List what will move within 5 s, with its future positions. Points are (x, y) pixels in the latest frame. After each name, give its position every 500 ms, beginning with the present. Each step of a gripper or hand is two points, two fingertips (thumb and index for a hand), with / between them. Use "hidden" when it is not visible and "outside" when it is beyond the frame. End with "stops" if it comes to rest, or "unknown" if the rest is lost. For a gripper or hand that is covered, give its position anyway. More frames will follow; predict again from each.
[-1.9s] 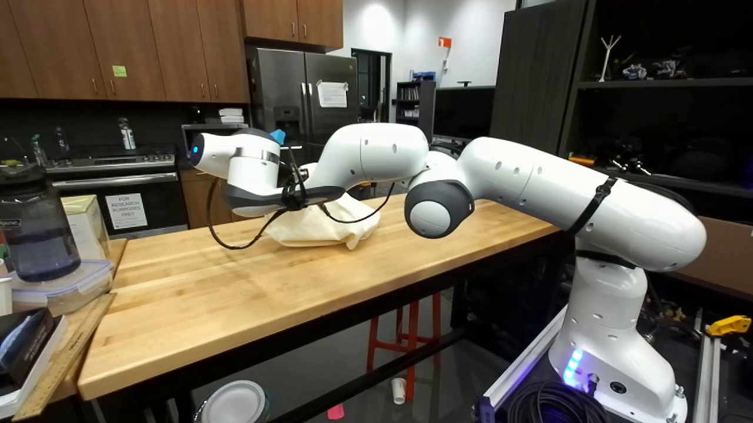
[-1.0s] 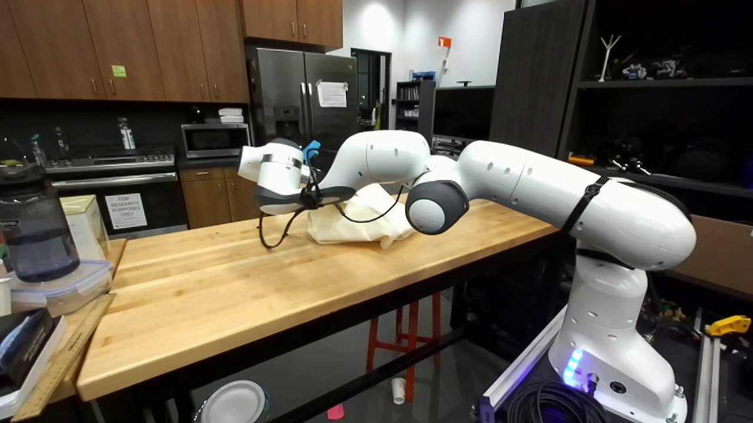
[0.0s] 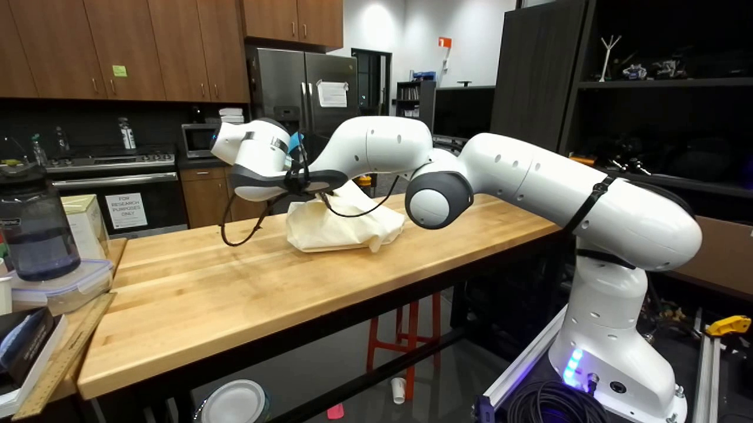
cream cloth towel: (344, 219) (352, 221) (369, 223) (389, 222) (397, 222) (386, 225) (372, 229) (346, 223) (328, 220) (336, 228) (342, 238)
gripper: (332, 193)/(333, 193) (342, 199)/(342, 198) (361, 206)/(361, 205) (380, 209)/(380, 209) (388, 207)/(389, 207) (384, 218)/(384, 218) (359, 220)/(359, 220) (322, 203)/(322, 203) (316, 192)/(315, 193) (335, 206)/(335, 206) (339, 213)/(339, 214)

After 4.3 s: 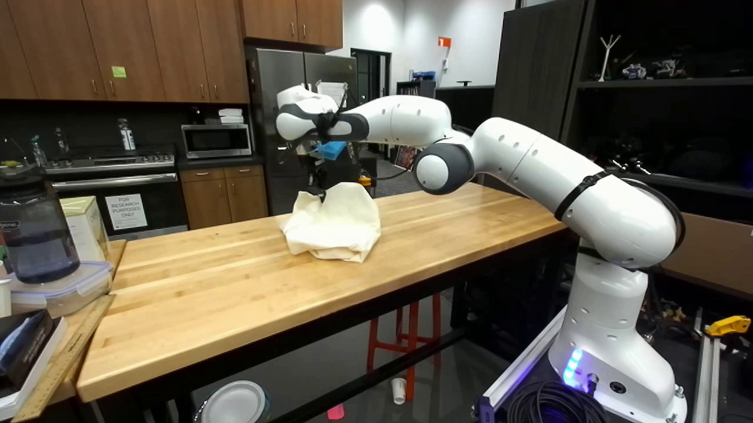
cream cloth towel: (333, 224) (343, 237) (338, 240) (332, 242) (319, 236) (319, 226) (351, 225) (364, 226) (350, 228) (335, 229) (327, 225)
gripper: (326, 200)/(326, 201) (342, 211)/(342, 212) (330, 221)/(330, 222) (324, 231)/(324, 231) (304, 207)/(305, 207) (301, 202)/(302, 202) (344, 206)/(345, 206) (359, 208)/(359, 208) (336, 209)/(336, 208) (316, 202)/(317, 202) (318, 198)/(319, 198)

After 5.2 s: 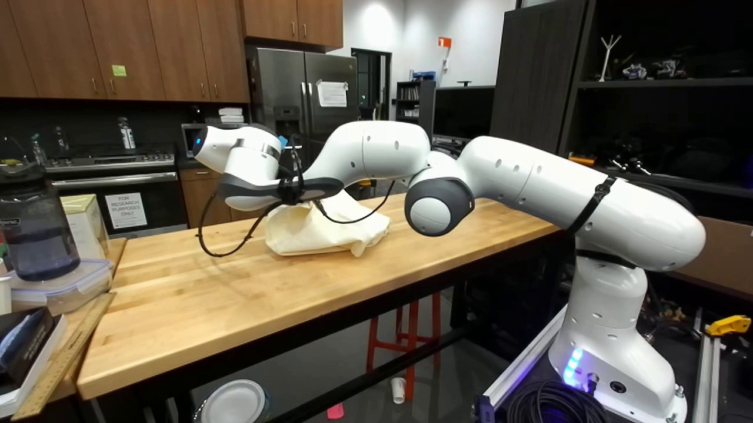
hand on the right: outside outside outside (341, 188)/(343, 195) (238, 194)/(241, 198) (181, 190)/(185, 195) outside outside outside outside outside
gripper: (315, 198)/(316, 197) (305, 198)/(317, 192) (272, 176)/(299, 167) (262, 138)/(292, 139) (271, 112)/(299, 120) (268, 94)/(295, 107) (279, 86)/(302, 102) (328, 101)/(341, 115) (358, 137)/(363, 147) (364, 159)/(364, 166) (342, 157)/(347, 166)

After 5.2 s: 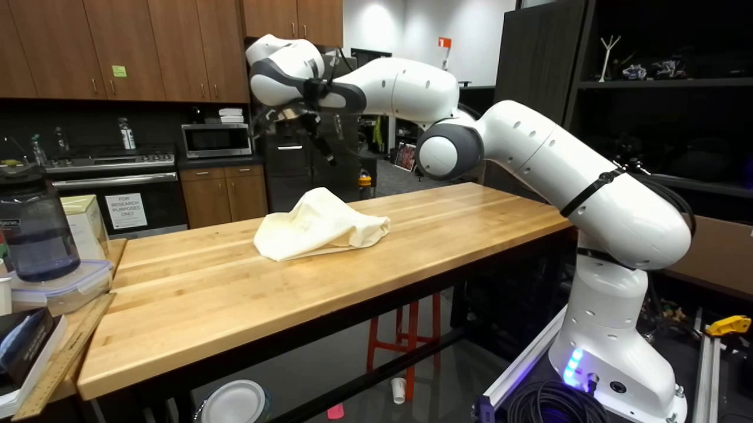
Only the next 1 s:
gripper: (326, 156)/(334, 165) (297, 151)/(316, 158) (283, 144)/(307, 149)

